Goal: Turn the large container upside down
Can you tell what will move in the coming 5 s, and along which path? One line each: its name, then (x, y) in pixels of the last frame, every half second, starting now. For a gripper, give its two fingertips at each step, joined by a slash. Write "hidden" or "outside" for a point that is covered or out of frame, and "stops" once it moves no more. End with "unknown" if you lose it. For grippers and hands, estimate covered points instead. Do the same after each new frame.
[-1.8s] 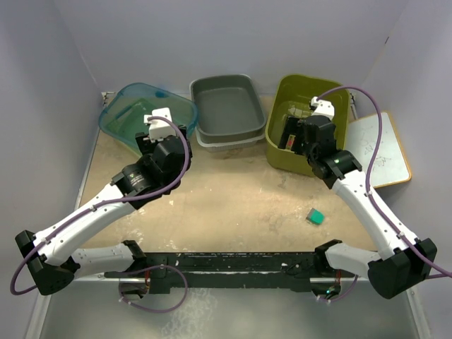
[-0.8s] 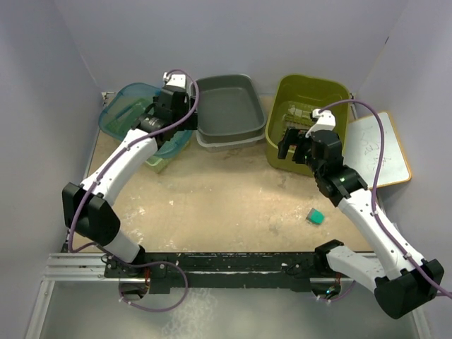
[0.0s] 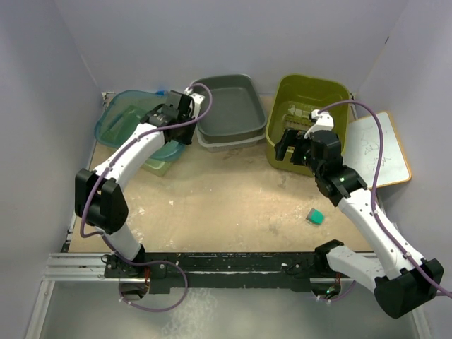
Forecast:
translucent teal tub: (142, 125) (127, 95) (156, 111) (198, 137) (215, 148) (218, 172) (215, 183) (223, 204) (235, 225) (240, 232) (240, 232)
robot's left gripper: (185, 138)/(190, 140) (173, 102)/(179, 104) (179, 100)/(185, 100) (199, 125)/(200, 123) (210, 127)/(209, 124) (208, 145)/(207, 142) (205, 162)/(202, 152) (184, 157)/(192, 146) (166, 182)/(179, 171) (153, 152)/(173, 141) (152, 124)/(167, 113)
robot's right gripper: (276, 145)/(302, 147) (276, 146)/(302, 148) (281, 145)/(307, 148) (299, 131)/(328, 136) (307, 129)/(336, 135) (303, 131)/(332, 137) (300, 135)/(329, 140) (284, 145)/(310, 149) (272, 156)/(295, 158) (268, 166)/(291, 167) (268, 167)/(291, 168)

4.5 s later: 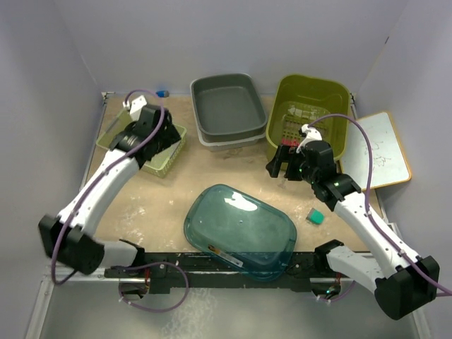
pale green perforated basket: (143, 140) (143, 140) (139, 137) (145, 129) (169, 129) (181, 141) (180, 148) (171, 151) (170, 151) (166, 149) (144, 141)
robot's left gripper: (154, 147)/(173, 136) (153, 123)/(168, 112) (163, 125)/(164, 125) (151, 113)/(152, 112) (168, 116)/(168, 115) (170, 128)/(170, 127) (161, 153)/(155, 143) (130, 168)/(142, 151) (141, 142)/(164, 132) (187, 160)/(207, 161) (151, 154)/(164, 151)
robot's right gripper: (267, 166)/(291, 167) (268, 167)/(291, 168) (265, 169)/(287, 170) (261, 168)/(282, 169) stops

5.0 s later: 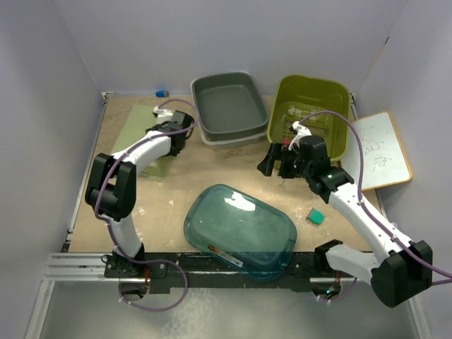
translucent teal tub: (240, 232) (240, 232) (240, 232) (240, 232) (234, 233) (211, 237) (208, 238) (190, 227) stops
pale green perforated basket: (143, 141) (128, 133) (126, 131) (128, 130) (128, 130) (128, 130) (128, 130) (128, 130) (128, 130) (128, 127) (129, 124)
robot's left gripper: (151, 154)/(165, 152) (136, 146)/(149, 143) (136, 137)/(154, 133) (183, 163)/(204, 164) (191, 190)/(211, 190) (181, 181)/(203, 179) (183, 181)/(206, 179) (159, 176)/(180, 168) (129, 171)/(146, 159) (140, 156)/(155, 145) (146, 144)/(161, 135)
robot's right gripper: (259, 166)/(280, 167) (258, 165)/(280, 166) (259, 165)/(281, 166) (261, 171)/(283, 171) (273, 213)/(295, 217) (240, 225)/(254, 221) (252, 242)/(266, 237) (226, 231)/(238, 223) (231, 212)/(246, 201) (241, 211)/(260, 202) (238, 223)/(254, 212)

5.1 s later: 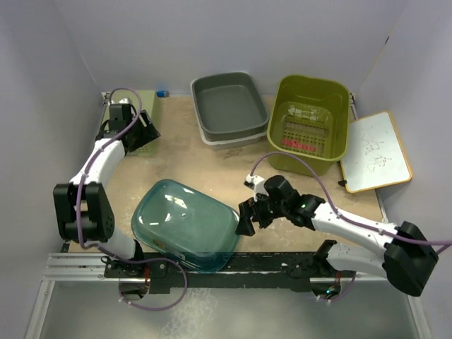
translucent teal tub: (186, 225) (168, 211) (167, 211) (167, 211) (167, 211) (164, 210) (168, 207) (166, 203) (161, 202) (160, 202) (142, 203)
robot's left gripper: (144, 143)/(159, 135) (136, 169)/(153, 161) (126, 190)/(144, 179) (135, 213)/(149, 196) (144, 200)/(156, 183) (119, 187)/(135, 170) (126, 221)/(138, 199) (127, 192)/(141, 172) (139, 153)/(160, 138) (207, 181)/(230, 180) (162, 194)/(185, 187)
robot's right gripper: (236, 232)/(251, 221) (206, 209)/(224, 202) (220, 195)/(239, 187) (204, 188)/(218, 178) (199, 198)/(209, 190) (205, 212)/(215, 201) (197, 200)/(210, 191) (187, 217)/(195, 210) (207, 199)/(219, 190) (256, 165)/(280, 164) (262, 166)/(287, 166)

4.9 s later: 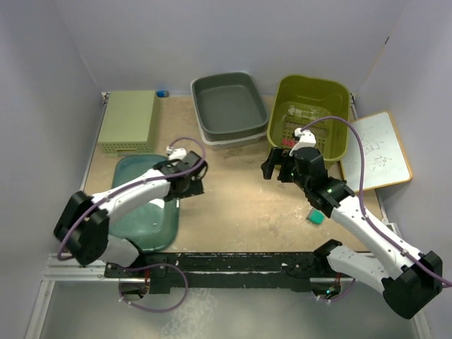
translucent teal tub: (143, 203) (135, 203) (119, 203) stops
gray plastic tub: (230, 107) (230, 107) (230, 107) (230, 107) (230, 107) (230, 103) (216, 98) (214, 166) (218, 196) (220, 206) (222, 206)
robot's left gripper: (173, 196)/(196, 191) (171, 194)/(194, 188) (143, 190)/(163, 179) (174, 121)/(196, 111) (195, 128)/(211, 123) (201, 120)/(203, 119) (179, 103)/(182, 103) (174, 176)/(177, 176) (164, 174)/(183, 172) (241, 199)/(260, 207) (258, 216)/(260, 216)
robot's right gripper: (262, 165)/(287, 166) (261, 167)/(285, 167) (258, 169)/(282, 168) (262, 163)/(287, 161) (267, 162)/(292, 159) (266, 163)/(291, 161) (268, 162)/(293, 159) (276, 152)/(303, 150) (278, 151)/(306, 149) (294, 146)/(321, 152) (307, 147)/(332, 159)

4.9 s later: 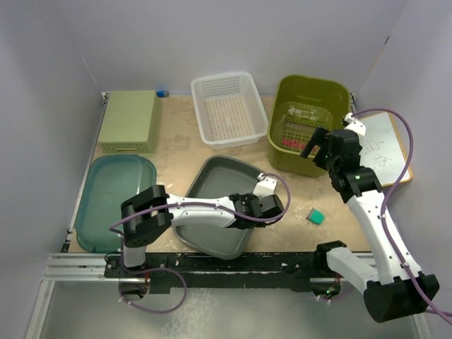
gray plastic tub: (220, 207) (234, 198) (251, 201) (232, 198) (236, 212) (239, 218) (209, 213) (191, 210) stops
white perforated basket: (229, 110) (229, 110) (229, 110) (229, 110) (229, 110) (229, 110) (229, 110) (229, 110) (227, 111) (211, 116) (192, 120)
robot's left gripper: (256, 215)/(260, 217) (264, 201)/(266, 201) (263, 185)/(263, 184) (224, 176)/(224, 173) (189, 194)/(200, 186) (163, 171)/(179, 164) (164, 151)/(181, 143) (178, 138)/(195, 133) (215, 126)/(228, 122) (168, 130)/(181, 124) (213, 119)/(228, 121)
robot's right gripper: (307, 147)/(332, 159) (307, 147)/(332, 158) (309, 146)/(335, 158) (308, 147)/(332, 159) (286, 157)/(309, 165) (267, 195)/(286, 202) (221, 207)/(236, 209) (224, 184)/(242, 182) (275, 163)/(301, 165) stops

